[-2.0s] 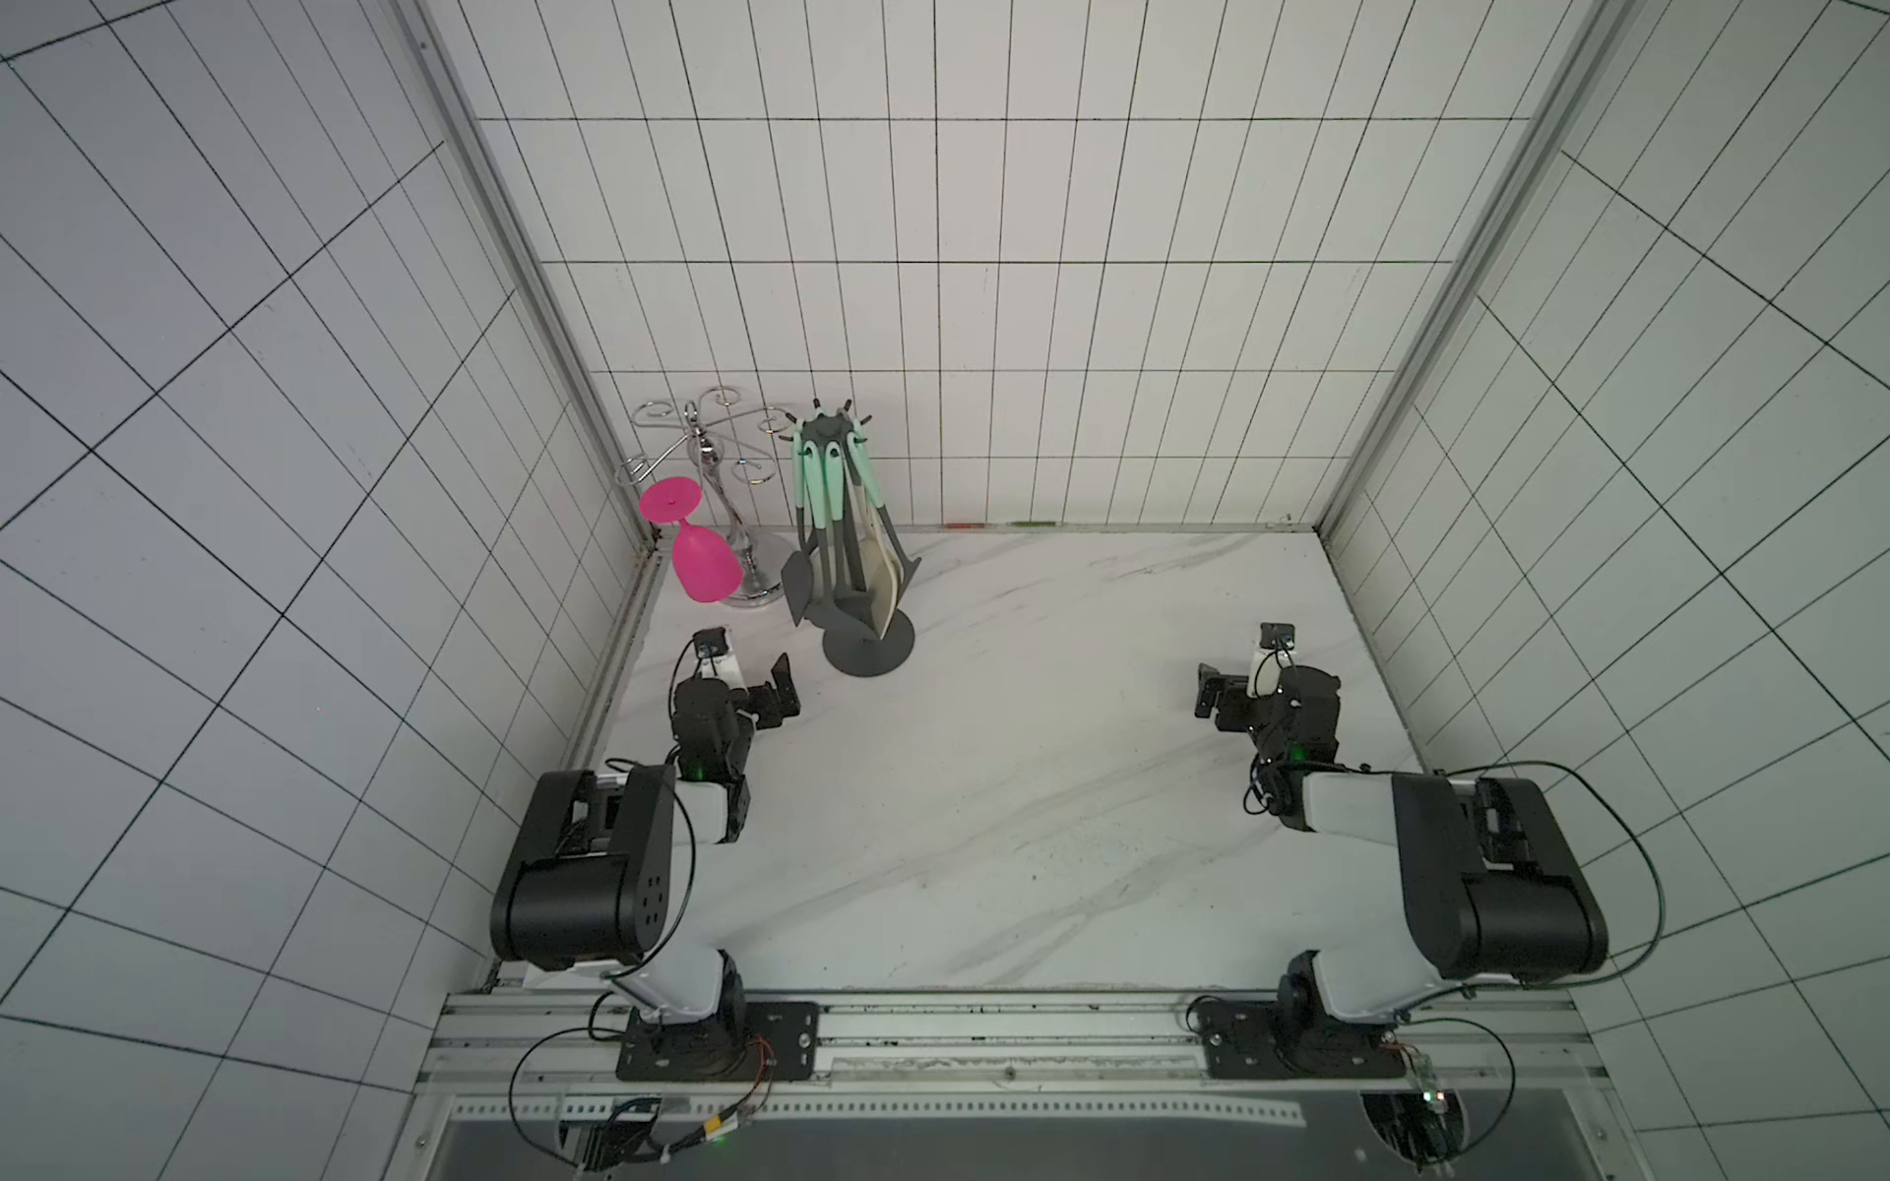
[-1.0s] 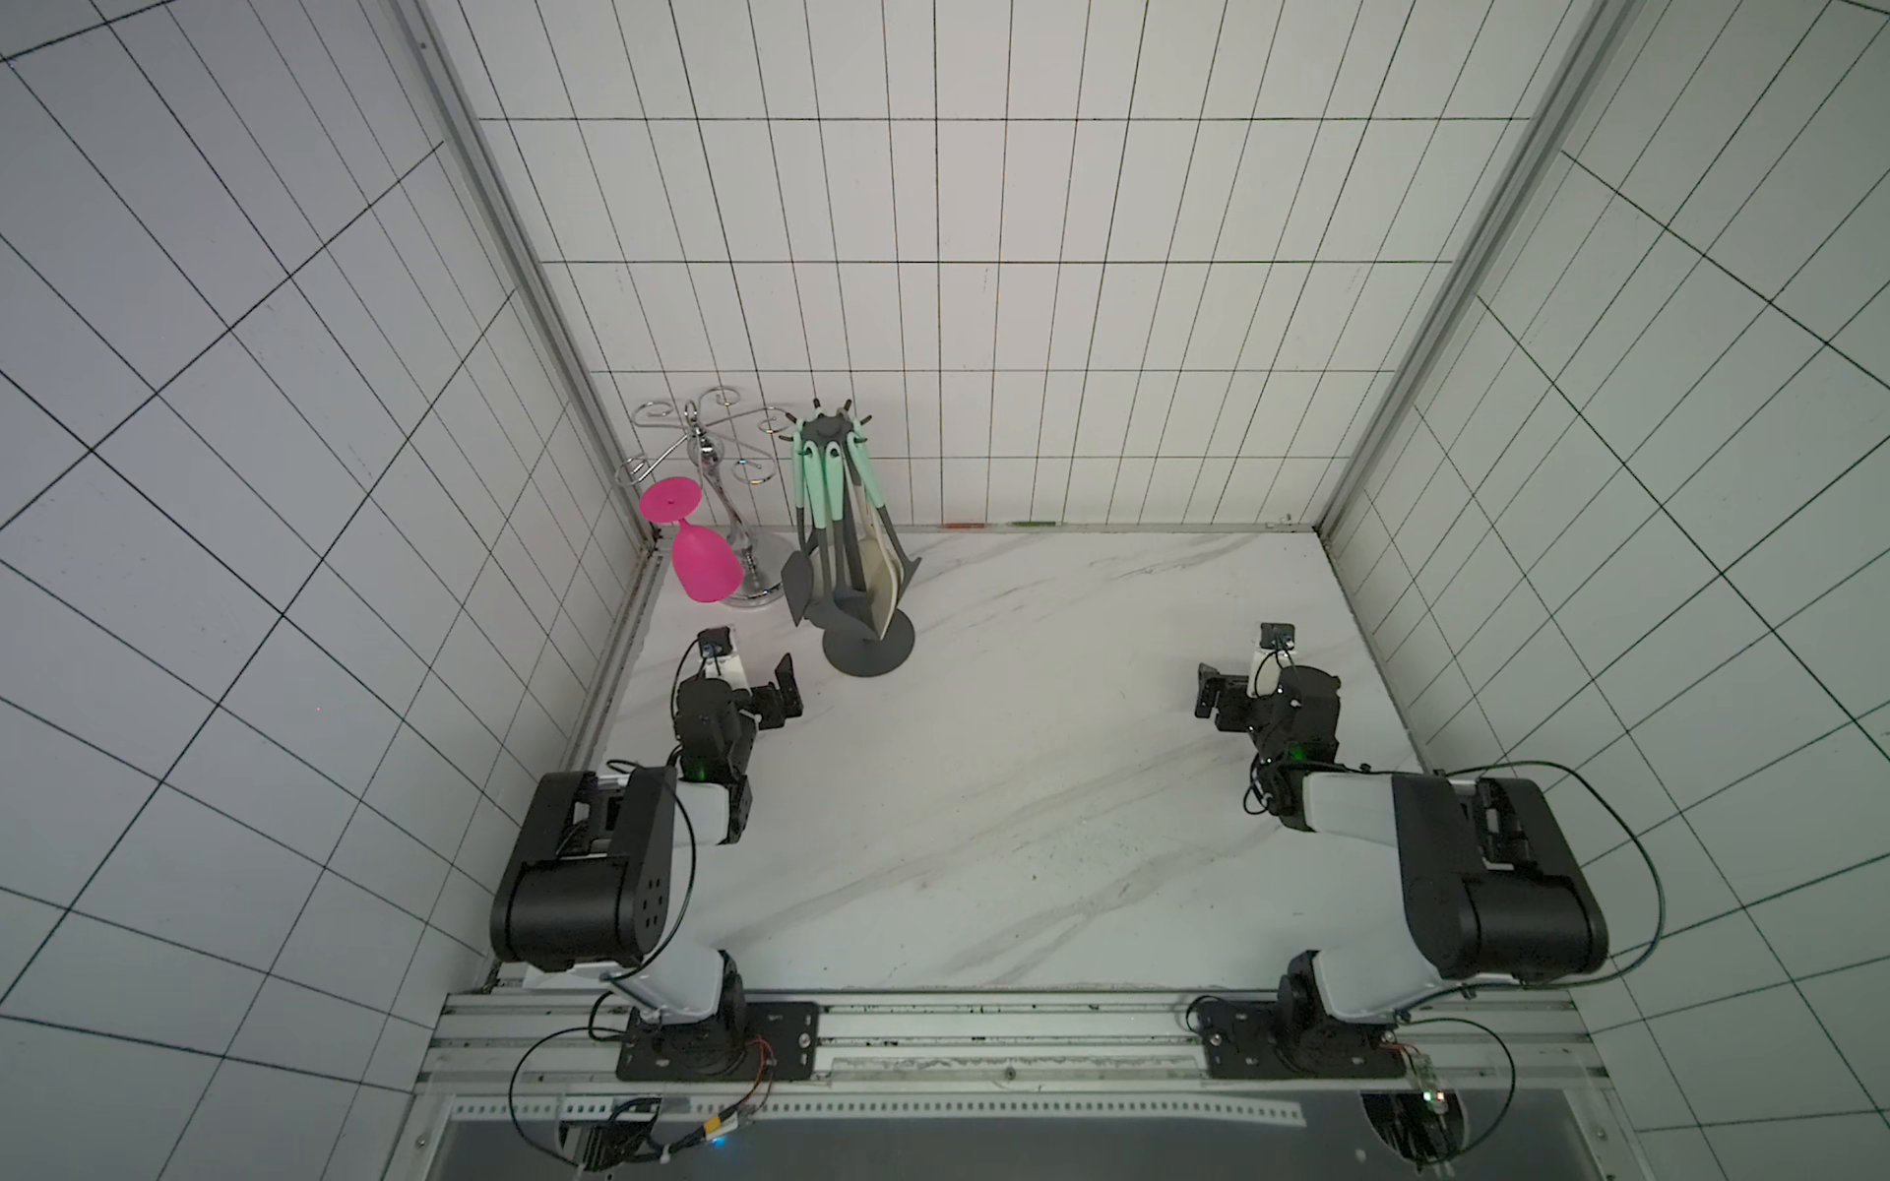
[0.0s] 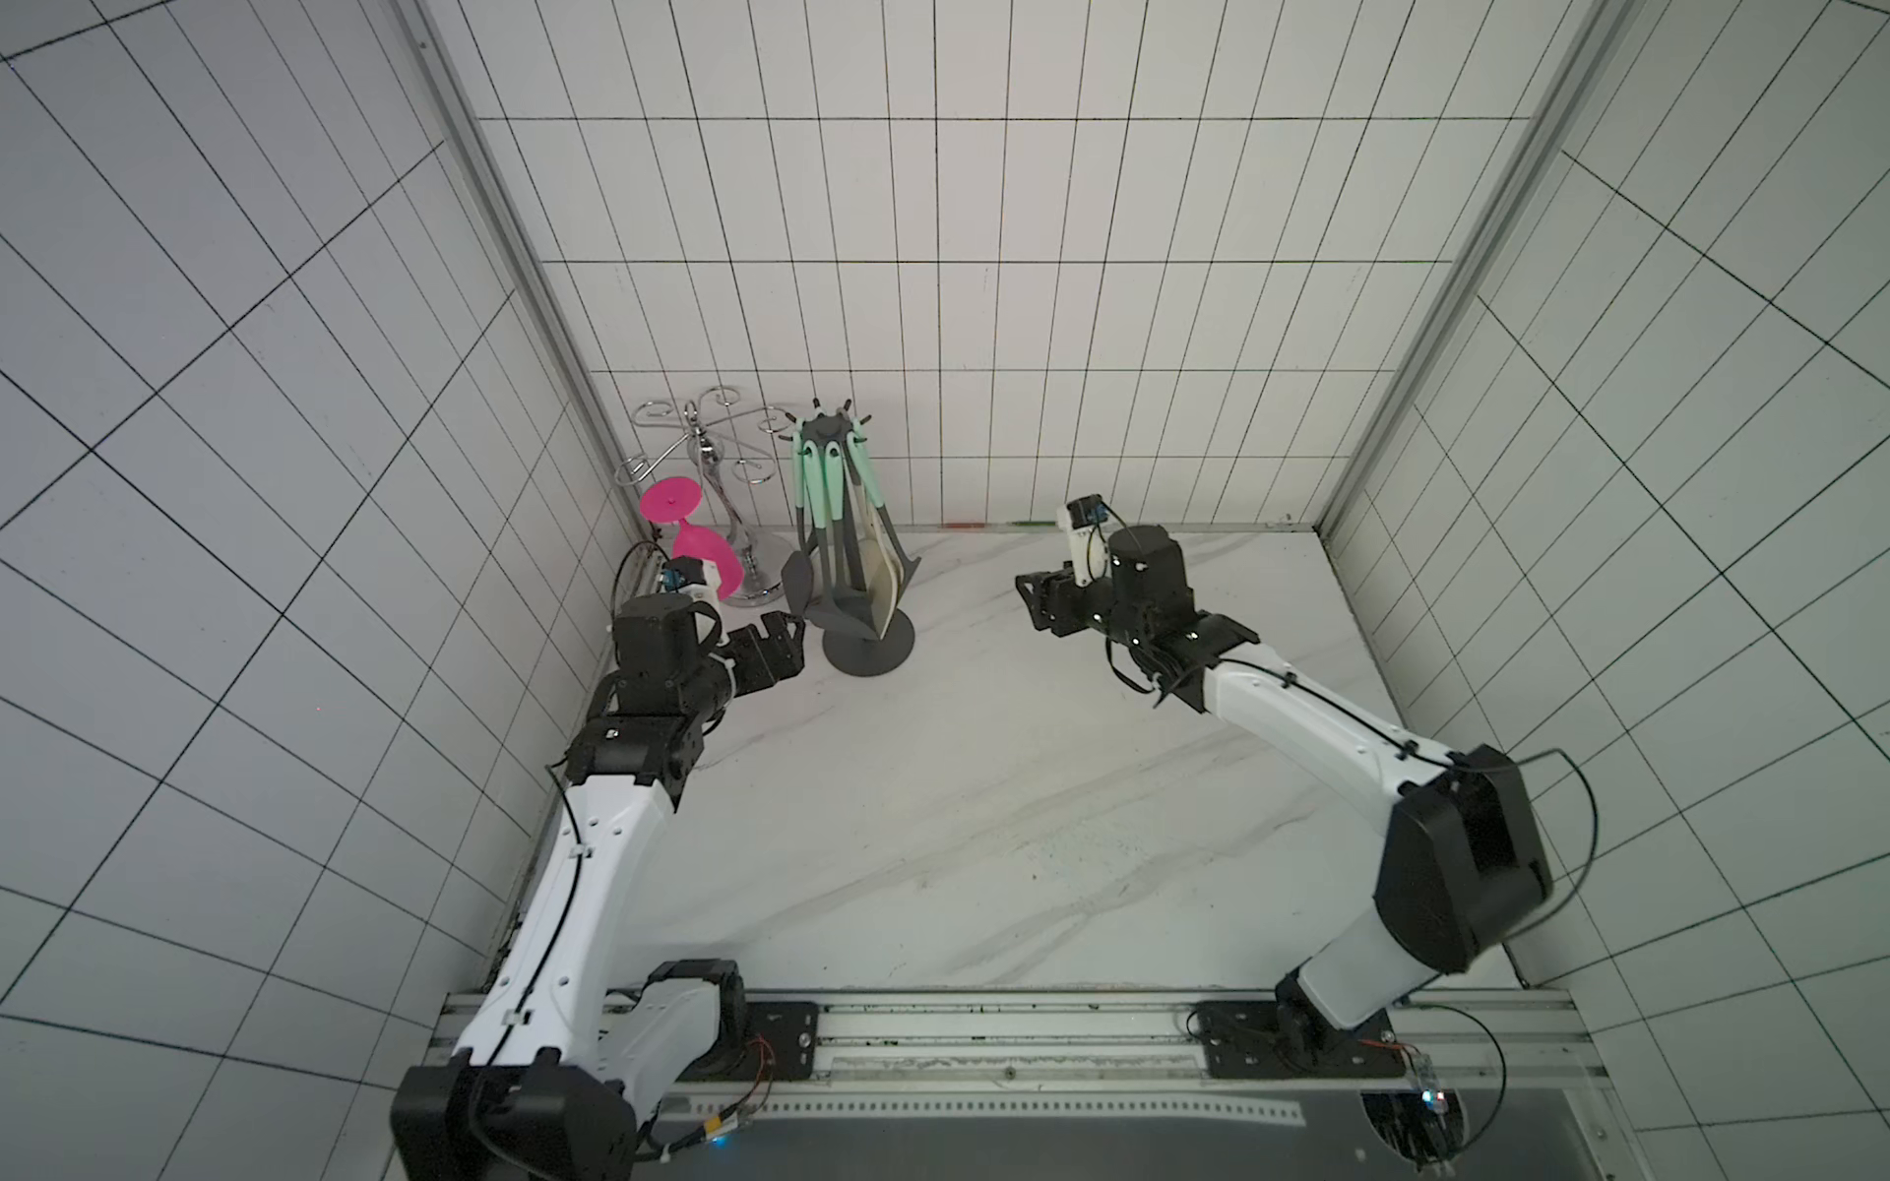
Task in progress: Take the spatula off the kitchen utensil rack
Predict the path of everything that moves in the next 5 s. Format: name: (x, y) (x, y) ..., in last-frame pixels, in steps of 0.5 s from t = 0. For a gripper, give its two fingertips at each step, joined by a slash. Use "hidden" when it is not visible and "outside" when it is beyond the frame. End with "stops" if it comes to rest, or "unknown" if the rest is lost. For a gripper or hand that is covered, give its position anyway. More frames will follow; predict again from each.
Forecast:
grey spatula with mint handle: (886, 520) (886, 520) (886, 520) (887, 520) (888, 520) (892, 514) (927, 523) (1003, 599) (1027, 695) (991, 723) (944, 714)
robot's left gripper: (734, 645)/(799, 624) (751, 626)/(804, 605) (807, 562)/(860, 558) (797, 454)/(854, 456) (813, 461)/(861, 465) (808, 466)/(857, 470) (794, 477)/(849, 482) (811, 536)/(866, 545) (972, 657)/(1011, 688) (1009, 660)/(1022, 668) (960, 659)/(962, 659)
robot's right gripper: (1016, 578)/(1062, 565) (926, 528)/(958, 509) (895, 547)/(921, 524) (887, 538)/(915, 512) (885, 524)/(892, 517) (893, 522)/(896, 518) (910, 515)/(914, 511) (999, 586)/(1003, 582) (1030, 712)/(1032, 708) (996, 710)/(997, 707) (998, 713)/(1020, 694)

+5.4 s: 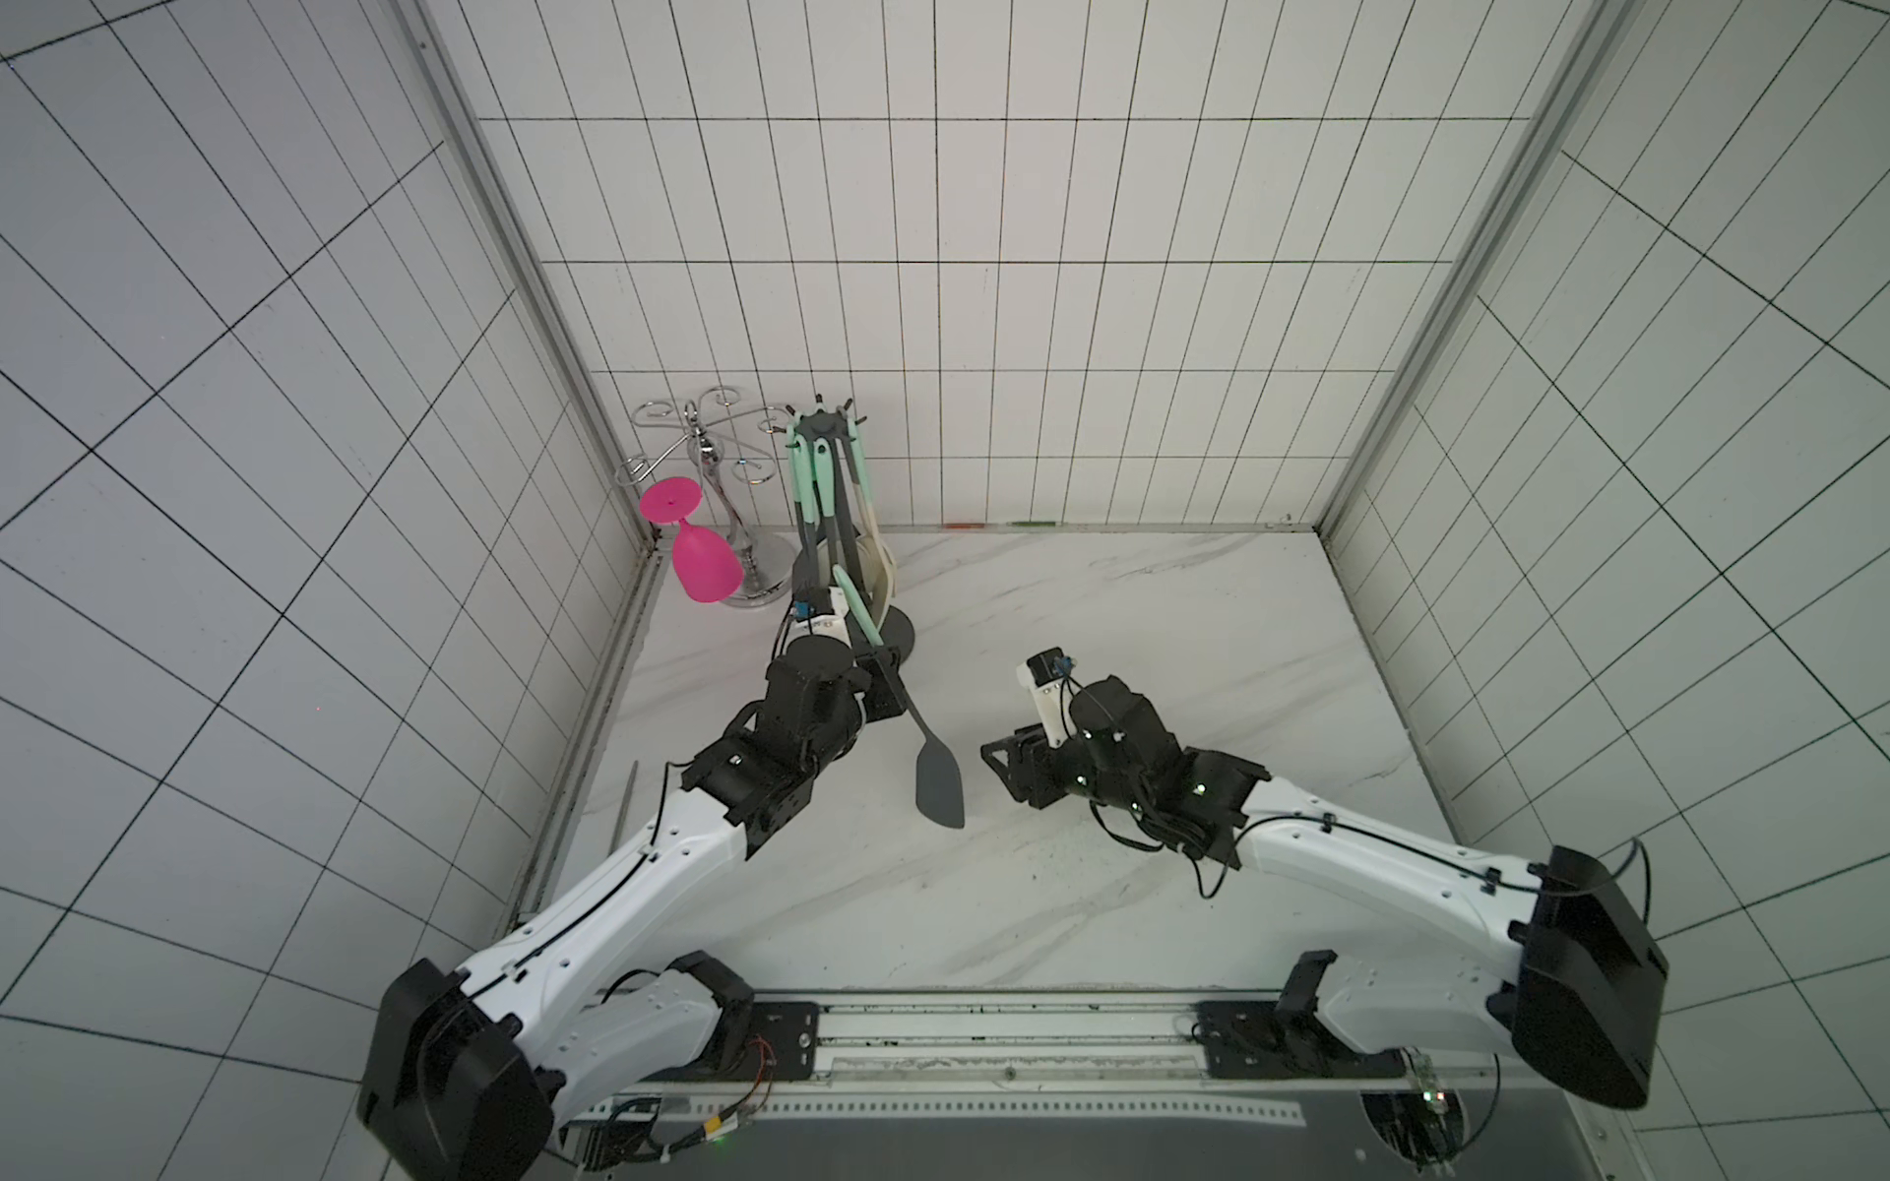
grey spatula with mint handle: (907, 706) (892, 714) (884, 720) (888, 718) (920, 694) (911, 720) (890, 761) (864, 785) (830, 785) (830, 800) (830, 806)
robot's left gripper: (892, 652)/(895, 652) (870, 665)/(874, 664) (861, 670)/(864, 668) (867, 674)/(870, 673) (928, 702)/(953, 699) (947, 706)/(949, 706) (924, 753)/(926, 753) (850, 796)/(852, 796) (833, 799)/(836, 799) (828, 819)/(838, 819) (819, 821)/(842, 822)
robot's right gripper: (981, 756)/(1014, 741) (939, 799)/(976, 782) (940, 771)/(980, 754) (935, 810)/(938, 808) (945, 789)/(948, 789) (951, 782)/(969, 784) (1062, 750)/(1099, 750) (1062, 769)/(1101, 762) (1072, 764)/(1112, 755) stops

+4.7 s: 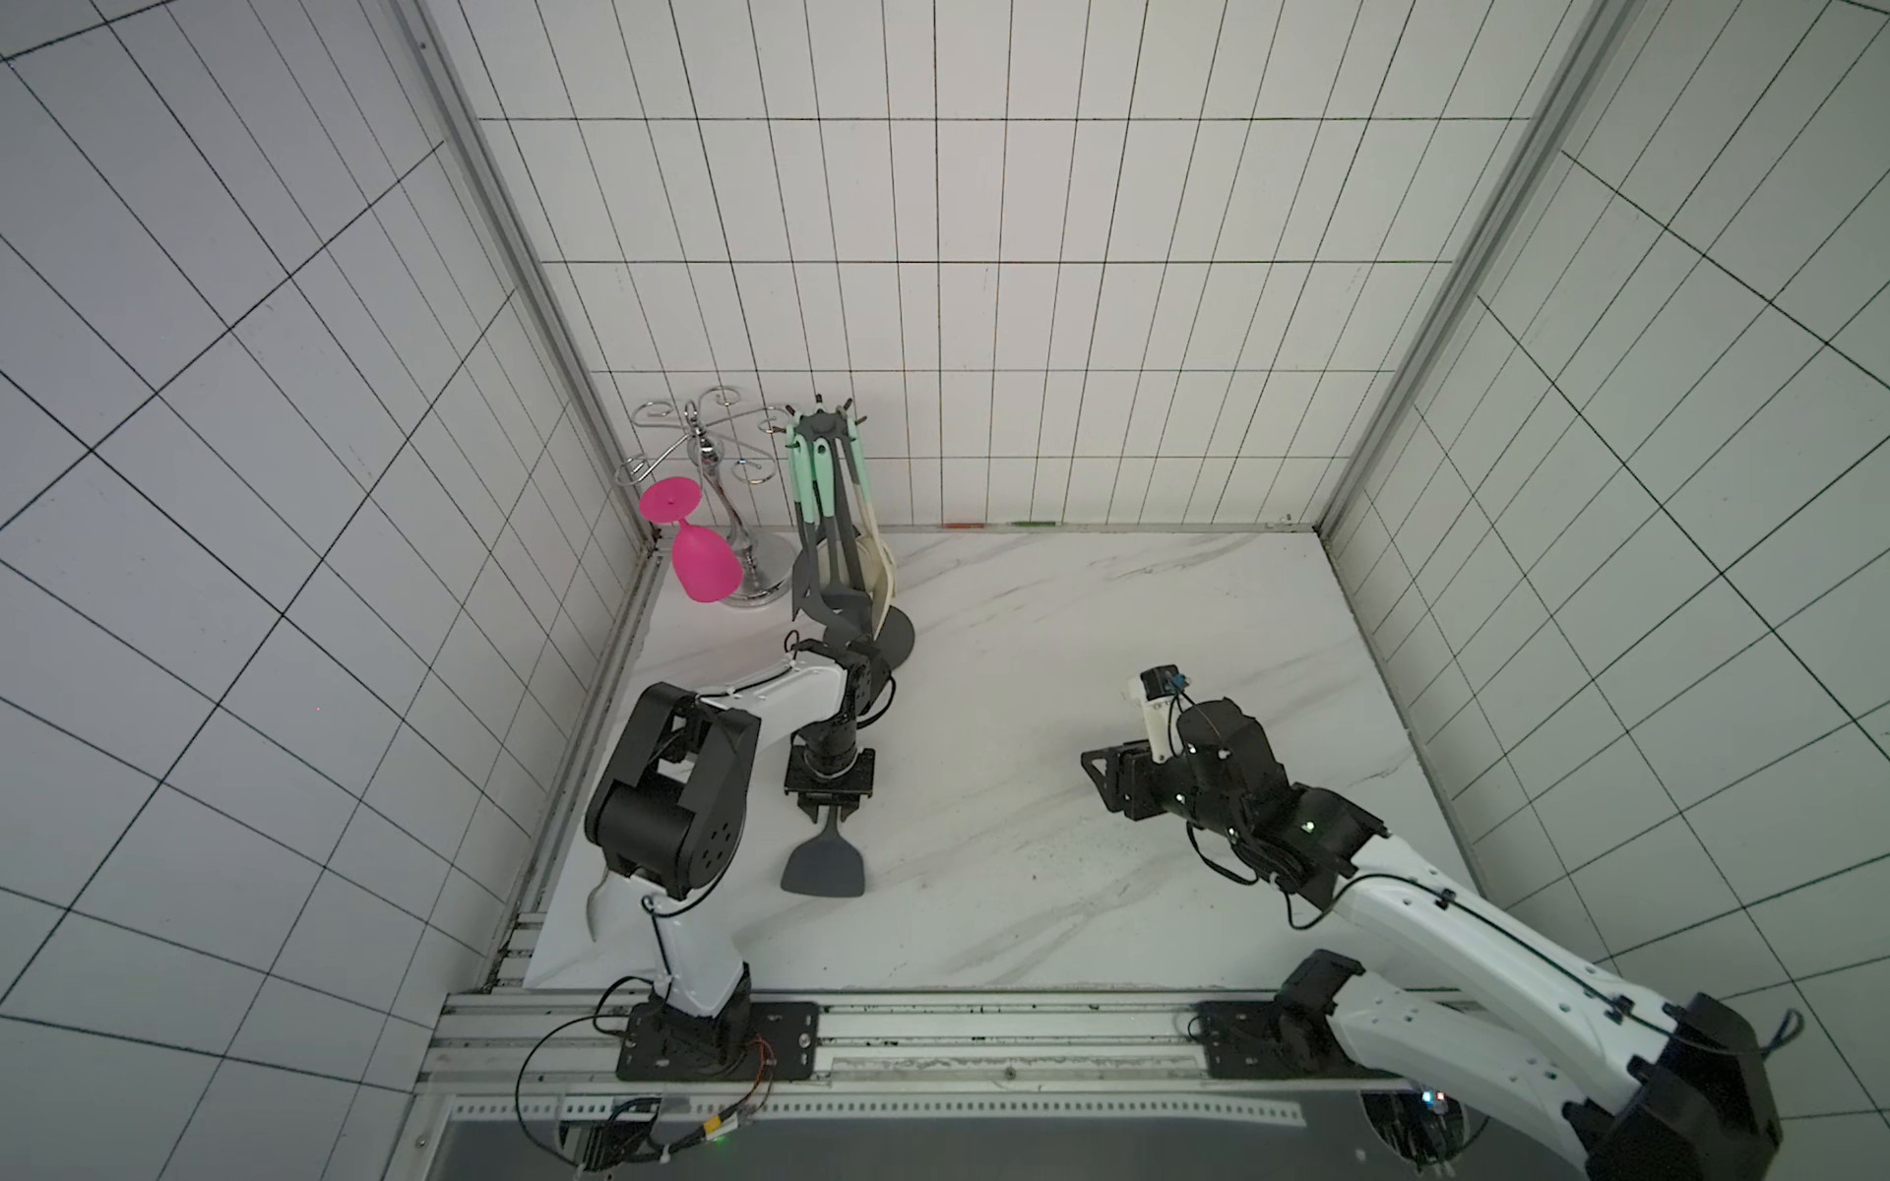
robot's left gripper: (821, 821)/(842, 822) (820, 819)/(842, 819) (816, 784)/(842, 783) (790, 707)/(816, 703) (770, 546)/(802, 535) (790, 507)/(822, 500) (805, 500)/(834, 495) (803, 460)/(833, 455) (808, 458)/(837, 452) stops
robot's right gripper: (1083, 760)/(1124, 751) (1084, 763)/(1125, 754) (1082, 761)/(1122, 752) (1028, 680)/(1069, 671) (897, 548)/(939, 534) (860, 519)/(901, 501) (856, 497)/(872, 488) (864, 496)/(870, 492) (871, 497)/(879, 492) stops

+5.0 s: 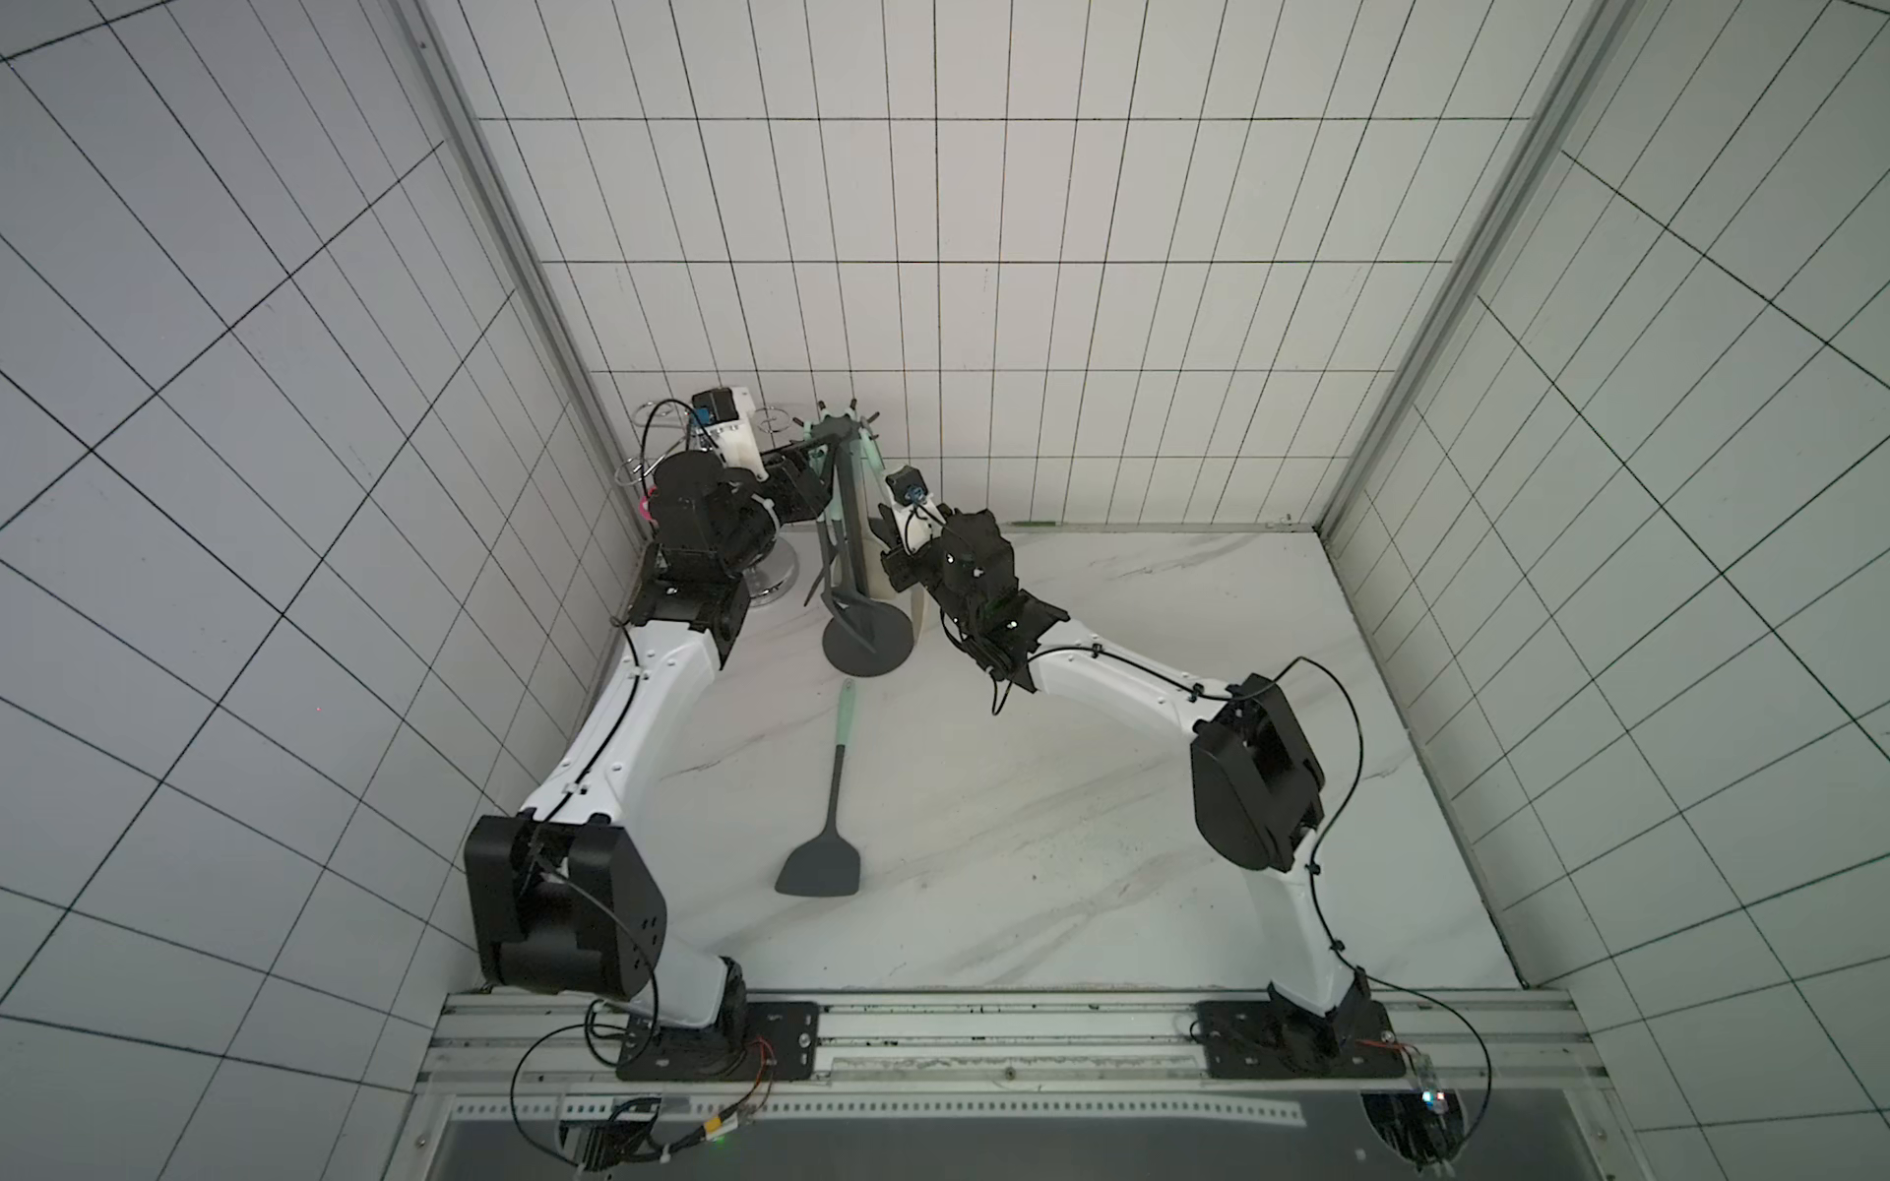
cream spatula with mint handle: (898, 549) (898, 550) (900, 553) (902, 555) (921, 555) (918, 523) stops
robot's right gripper: (880, 505)/(887, 501) (884, 502)/(892, 498) (890, 500)/(898, 496) (889, 499)/(896, 496) (899, 497)/(906, 493) (906, 441)/(933, 431) (865, 459)/(907, 437) (853, 453)/(888, 431) (882, 463)/(922, 440) (880, 448)/(899, 437) (887, 443)/(896, 438)

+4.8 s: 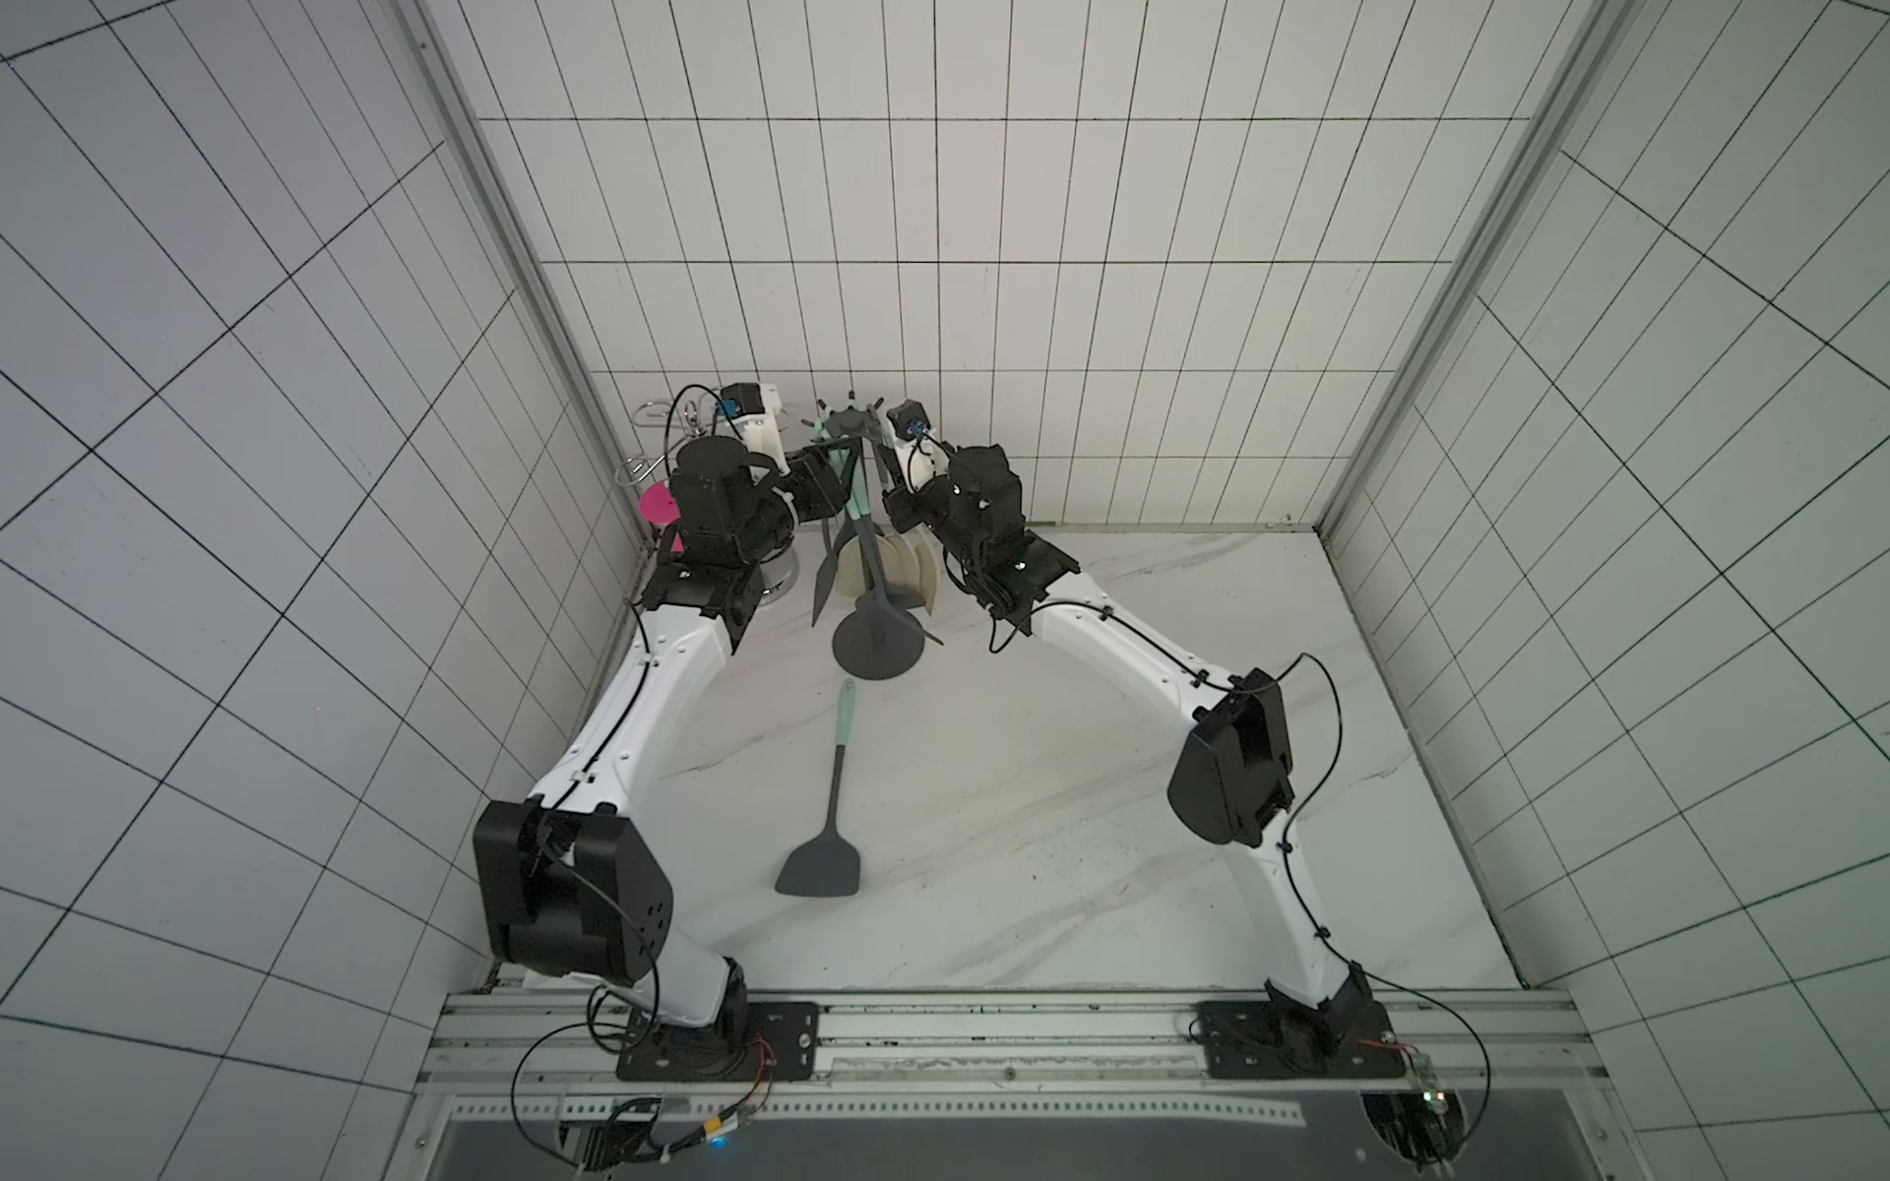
cream spatula with mint handle: (912, 511) (912, 508) (954, 502) (1057, 605) (1047, 712) (1035, 780) (1034, 785) (1039, 791) (939, 756) (923, 784) (912, 795)
robot's left gripper: (833, 451)/(857, 446) (832, 451)/(856, 445) (829, 463)/(865, 454) (823, 487)/(863, 479) (826, 571)/(867, 570) (979, 745)/(1015, 769) (1020, 773)/(1053, 786) (1045, 781)/(1047, 781) (945, 742)/(947, 742) (921, 771)/(923, 771) (909, 785)/(911, 784)
robot's right gripper: (885, 444)/(893, 439) (897, 435)/(906, 432) (949, 413)/(959, 410) (1041, 515)/(1050, 512) (1041, 644)/(1048, 642) (1025, 648)/(1030, 646) (1030, 663)/(1034, 661) (1039, 667)/(1042, 665) (1080, 679)/(1101, 672) (1106, 729)/(1133, 722) (1102, 733)/(1129, 727)

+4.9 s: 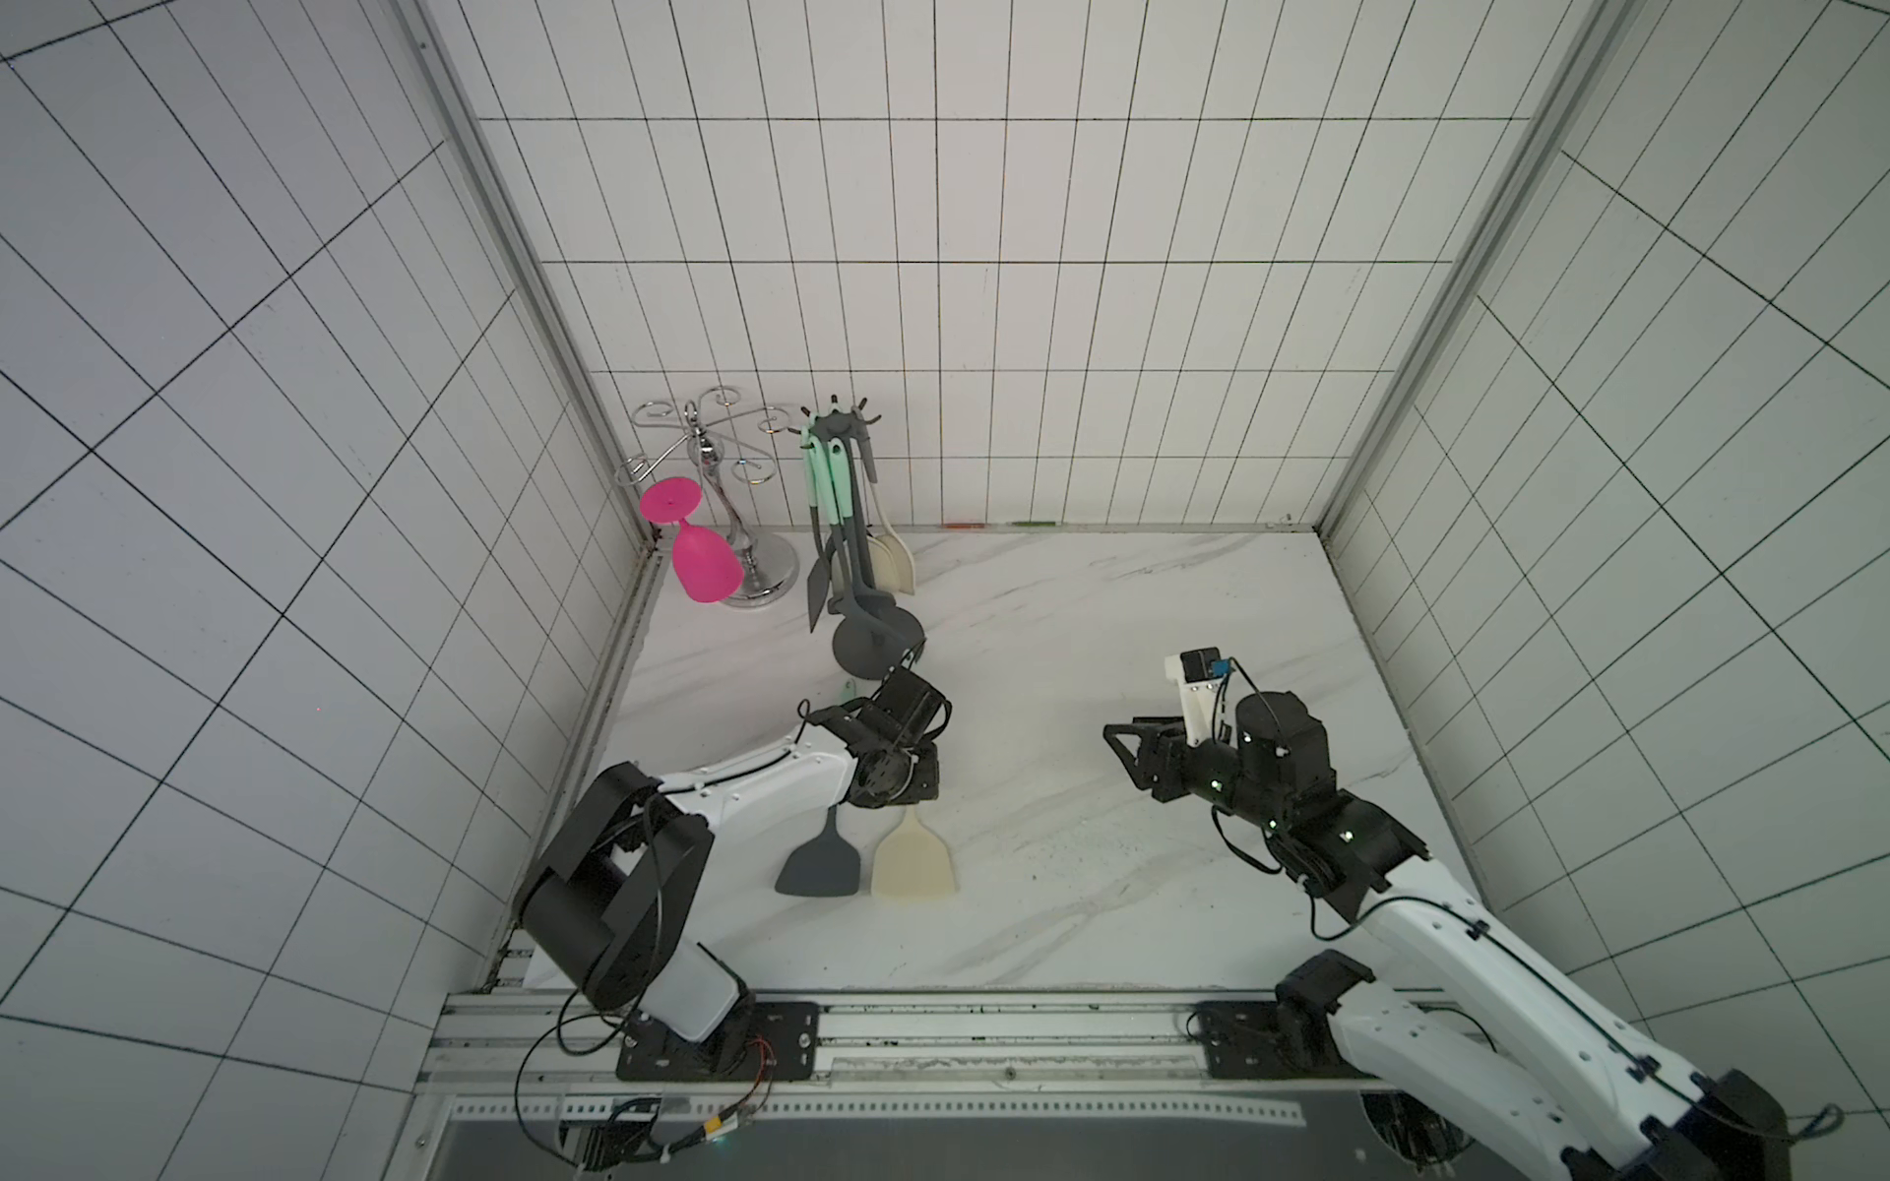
robot's left gripper: (911, 784)/(913, 784) (898, 789)/(900, 789) (892, 790)/(910, 789) (890, 780)/(911, 779) (843, 627)/(872, 624) (725, 538)/(753, 521) (751, 464)/(773, 451) (788, 418)/(811, 405) (806, 422)/(812, 419) stops
robot's right gripper: (1104, 732)/(1132, 726) (1100, 732)/(1128, 727) (1097, 732)/(1125, 727) (1097, 732)/(1125, 728) (1084, 673)/(1113, 668) (980, 601)/(1012, 589) (884, 511)/(921, 495) (874, 464)/(913, 445) (872, 465)/(911, 445) (883, 493)/(923, 470) (880, 461)/(922, 439)

